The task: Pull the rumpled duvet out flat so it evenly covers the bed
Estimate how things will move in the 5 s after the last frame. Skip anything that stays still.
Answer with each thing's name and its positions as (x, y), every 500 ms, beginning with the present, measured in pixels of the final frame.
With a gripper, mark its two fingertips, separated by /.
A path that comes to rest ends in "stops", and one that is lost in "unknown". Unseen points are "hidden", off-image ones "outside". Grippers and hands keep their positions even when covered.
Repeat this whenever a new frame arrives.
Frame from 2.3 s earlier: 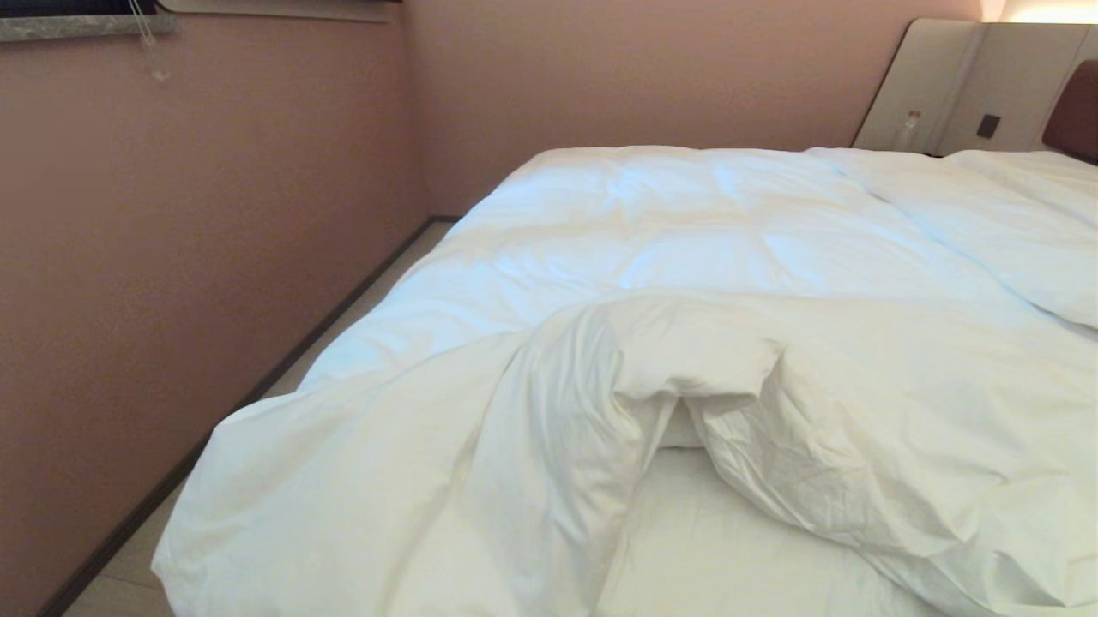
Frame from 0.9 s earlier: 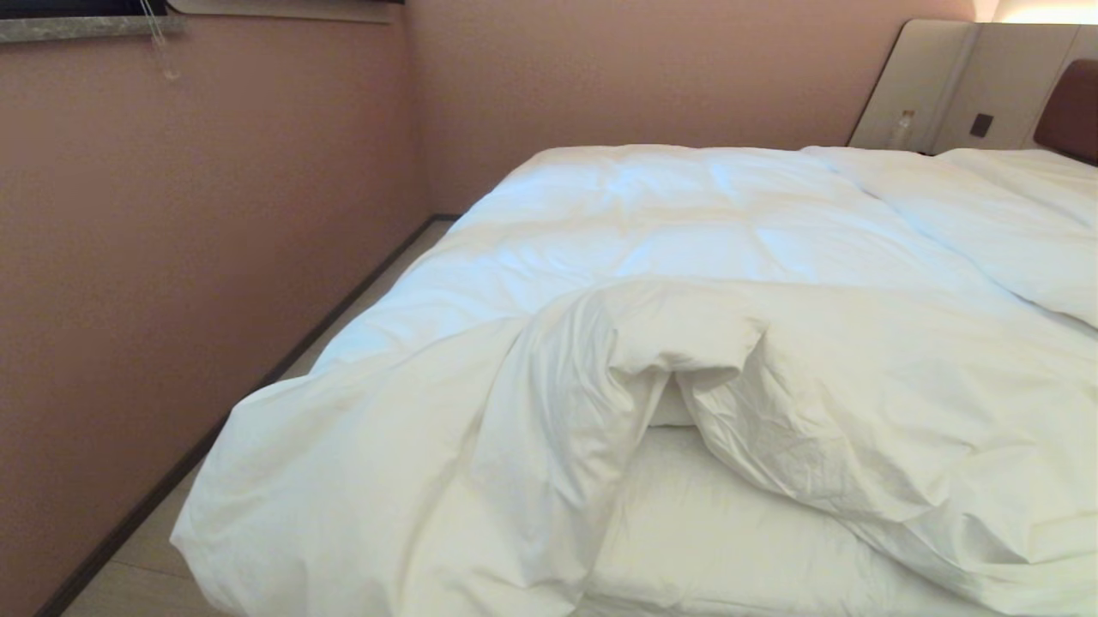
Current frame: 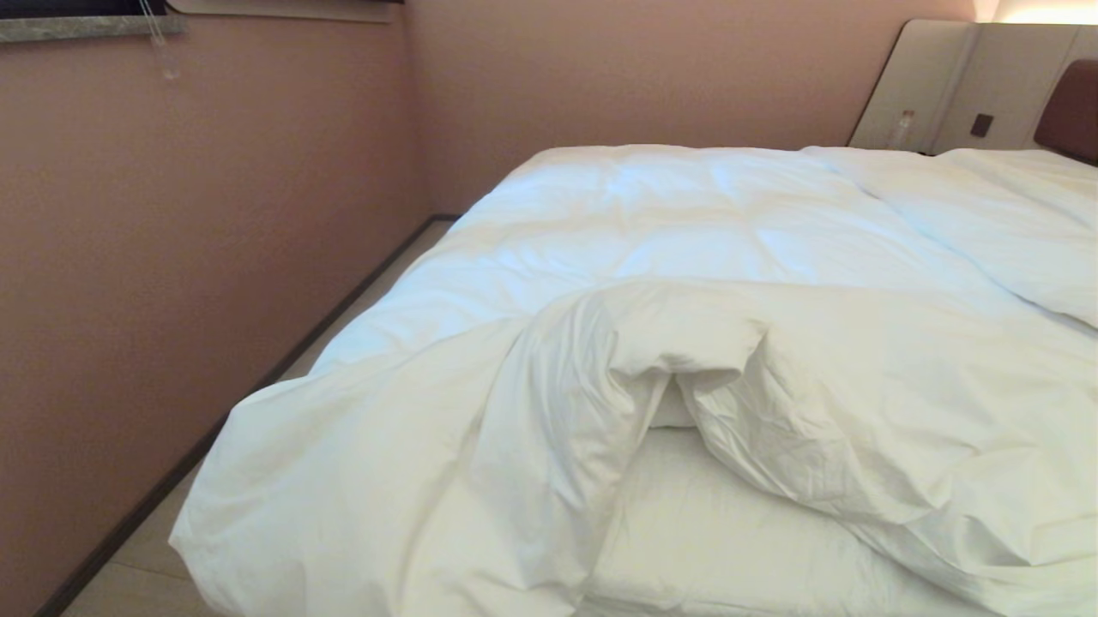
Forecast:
robot's right gripper: outside outside outside outside outside outside outside outside outside outside (971, 433)/(972, 433)

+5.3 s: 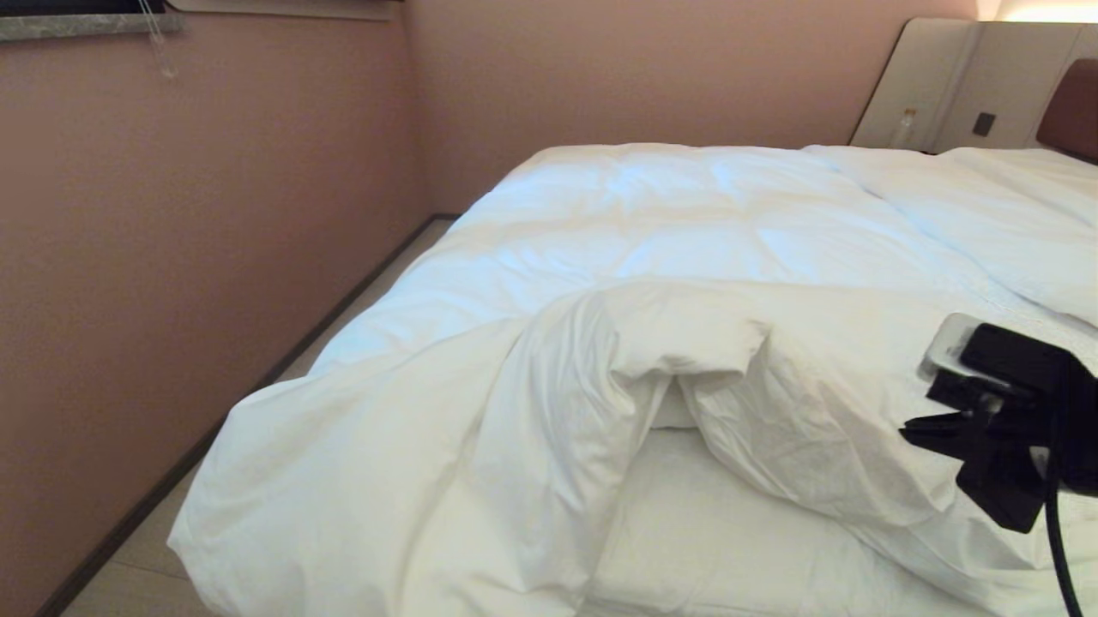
robot's right gripper: (901, 433)/(901, 433) (879, 530)/(890, 485) (879, 558)/(905, 473) (838, 579)/(865, 488) (817, 546)/(854, 460) (840, 518)/(890, 433) (846, 544)/(891, 455) (830, 552)/(870, 466) (812, 532)/(856, 454) (821, 521)/(869, 446) (834, 514)/(885, 440)

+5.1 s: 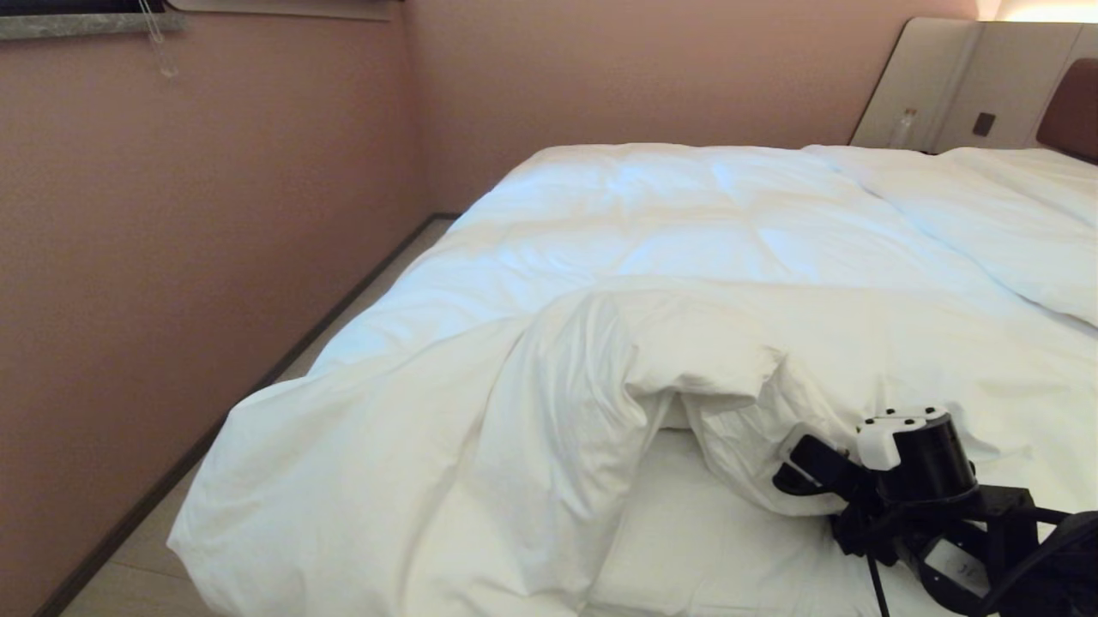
white duvet: (676, 368) (676, 367) (676, 367) (676, 367) (676, 367) (678, 369) (683, 381) (687, 391) stops
robot's right gripper: (838, 512)/(889, 439) (838, 507)/(891, 435) (851, 490)/(877, 455) (869, 474)/(870, 472) (909, 477)/(911, 475) (984, 475)/(987, 473) (1090, 500)/(1093, 498) outside outside outside outside

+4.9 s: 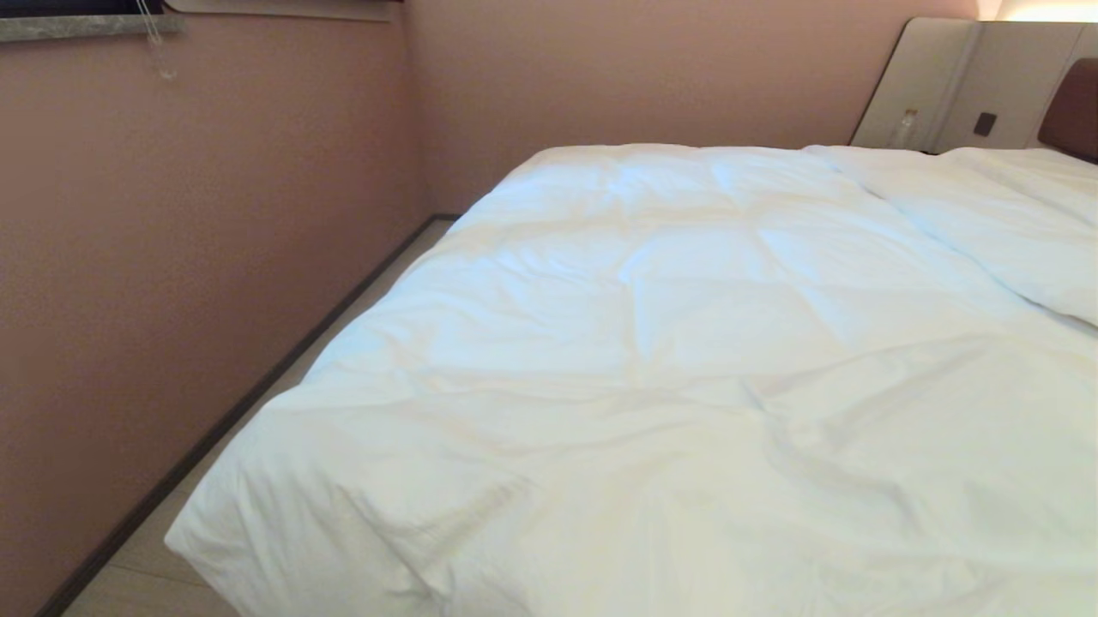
robot's right gripper: outside outside outside outside outside outside outside outside (1019, 395)/(1057, 405) (1020, 424)/(1020, 424) (1042, 541)/(1042, 542)

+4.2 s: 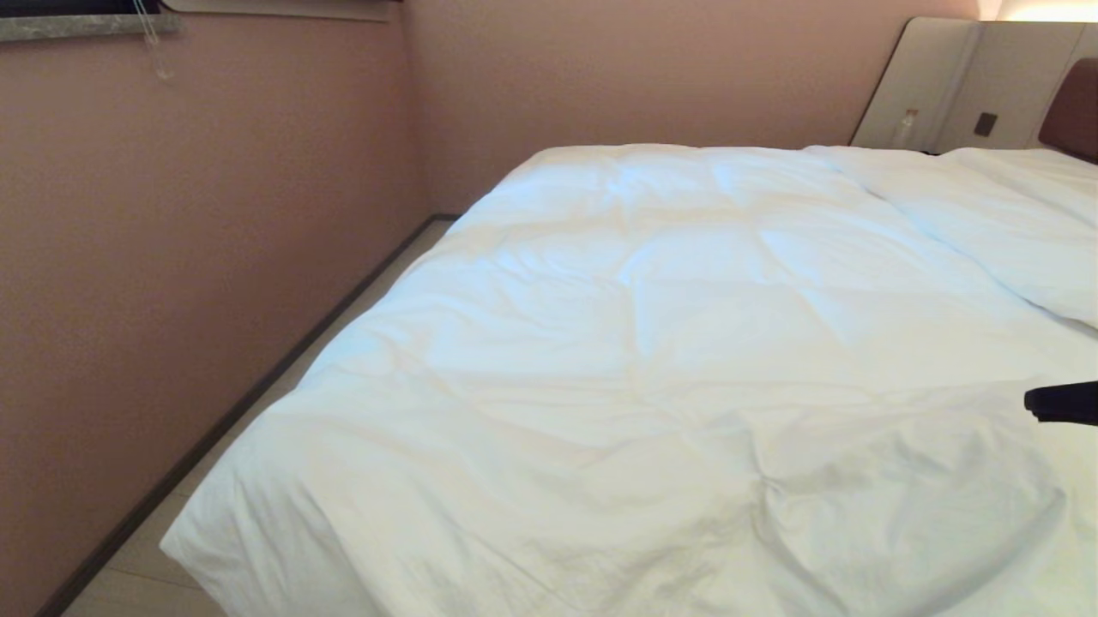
white duvet: (690, 399) (690, 399) (690, 399) (693, 397) (706, 387) stops
robot's right gripper: (1020, 405)/(1022, 406) (1028, 467)/(1028, 467) (1056, 557)/(1056, 557) (1076, 594)/(1076, 594) outside outside outside outside outside outside outside

